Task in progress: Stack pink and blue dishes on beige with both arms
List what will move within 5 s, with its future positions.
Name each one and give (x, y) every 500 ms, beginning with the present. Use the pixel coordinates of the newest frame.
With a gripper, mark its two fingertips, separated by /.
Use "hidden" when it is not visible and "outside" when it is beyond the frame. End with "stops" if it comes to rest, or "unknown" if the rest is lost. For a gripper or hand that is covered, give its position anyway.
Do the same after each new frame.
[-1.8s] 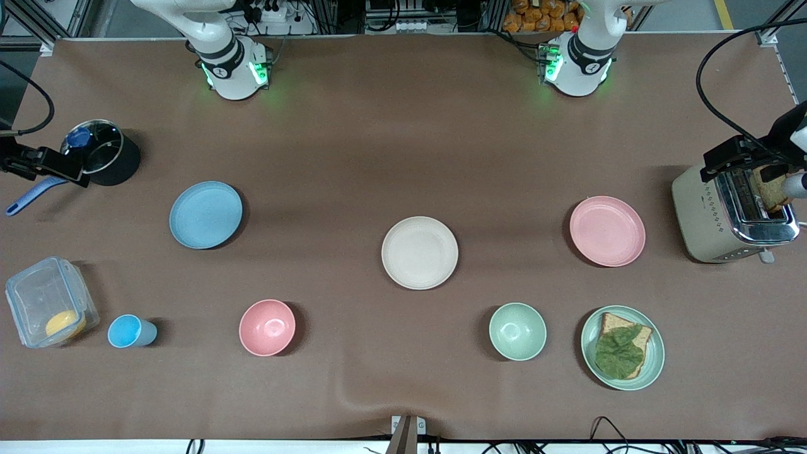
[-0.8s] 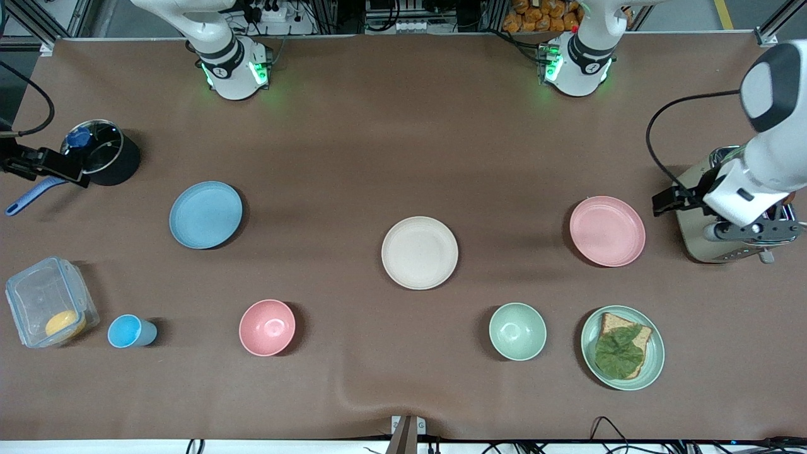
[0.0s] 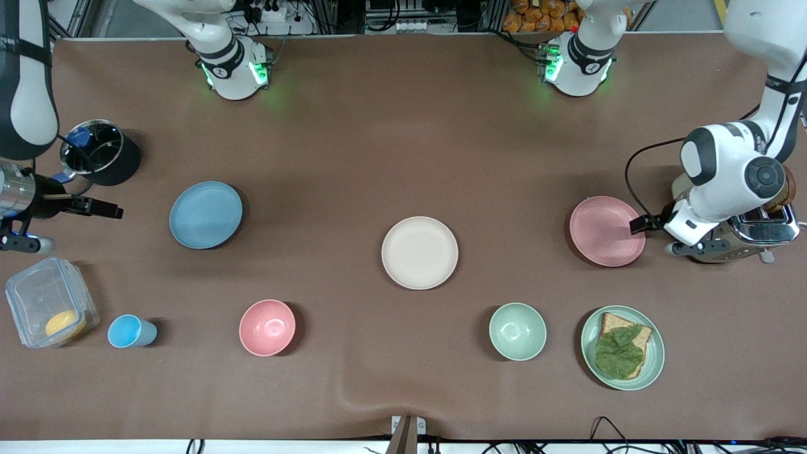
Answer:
pink plate: (607, 231) (607, 231) (607, 231) (604, 231) (603, 238) (543, 243) (482, 249) (438, 255) (425, 254) (417, 252) (419, 251)
blue plate: (206, 214) (206, 214) (206, 214) (206, 214) (213, 216) (207, 216) (202, 217) (200, 218) (202, 218) (205, 218) (221, 222)
robot's left gripper: (634, 233)/(667, 230) (625, 234)/(657, 232) (624, 234)/(655, 232) (631, 235)/(643, 234) (637, 238)/(640, 238) (626, 242)/(628, 242) (510, 238)/(512, 237) (472, 248)/(473, 247) (456, 248)/(458, 248) stops
robot's right gripper: (80, 207)/(119, 214) (103, 208)/(134, 209) (148, 212)/(172, 210) (164, 214)/(182, 212) (181, 213)/(183, 213) (175, 215)/(176, 215) (169, 216)/(170, 216) (169, 217)/(169, 217) (170, 218)/(170, 218) (172, 217)/(173, 217) (186, 220)/(186, 220)

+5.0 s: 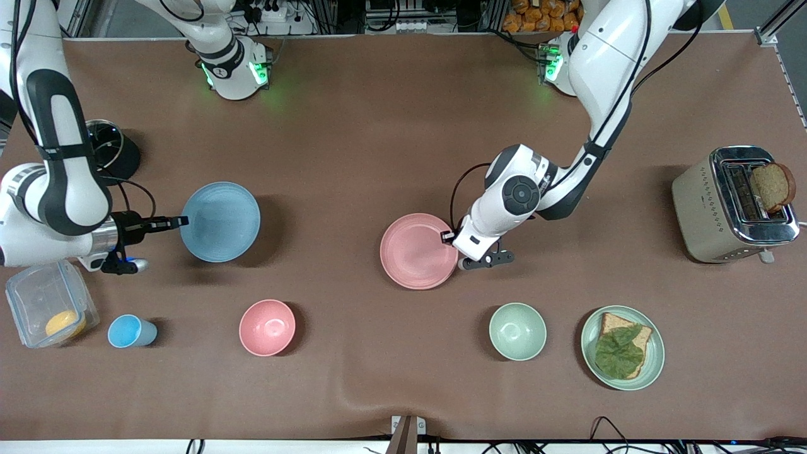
blue plate: (221, 222) (245, 226) (288, 230) (343, 236) (397, 232) (419, 237) (424, 243) stops
robot's left gripper: (453, 243)/(454, 243) (453, 245)/(458, 244) (459, 259)/(485, 252) (572, 248)/(614, 244) (648, 201)/(699, 196) (667, 194)/(718, 187) (683, 193)/(733, 185) (683, 180)/(733, 174) (686, 180)/(736, 173) (695, 180)/(746, 173) (697, 180)/(748, 172)
robot's right gripper: (186, 220)/(186, 220) (207, 222)/(208, 222) (249, 223)/(250, 223) (308, 229)/(308, 229) (361, 226)/(362, 226) (385, 229)/(386, 229) (388, 235)/(390, 235) (374, 240)/(396, 242) (288, 247)/(316, 252) (183, 255)/(212, 258) (151, 249)/(182, 252)

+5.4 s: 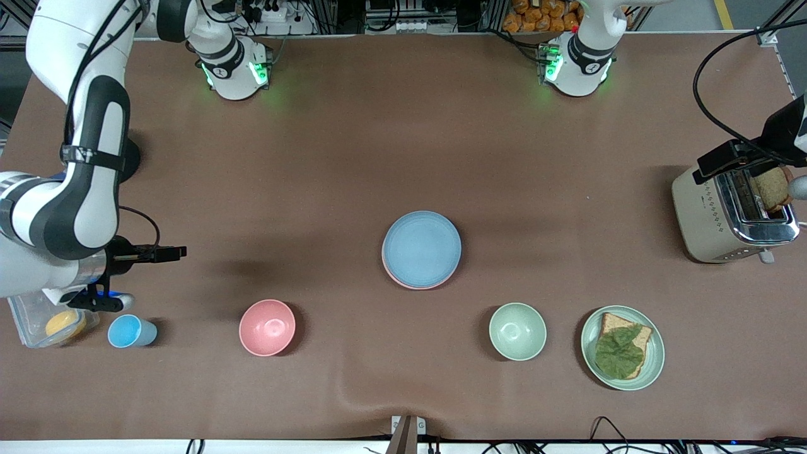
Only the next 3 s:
robot's left gripper: (698, 180)/(748, 172) (699, 180)/(749, 172) (698, 178)/(749, 170) (705, 177)/(755, 168) (705, 174)/(756, 169) (693, 176)/(744, 172) (680, 175)/(733, 173)
robot's right gripper: (149, 249)/(183, 251) (110, 228)/(151, 228) (60, 188)/(104, 188) (54, 173)/(103, 175) stops

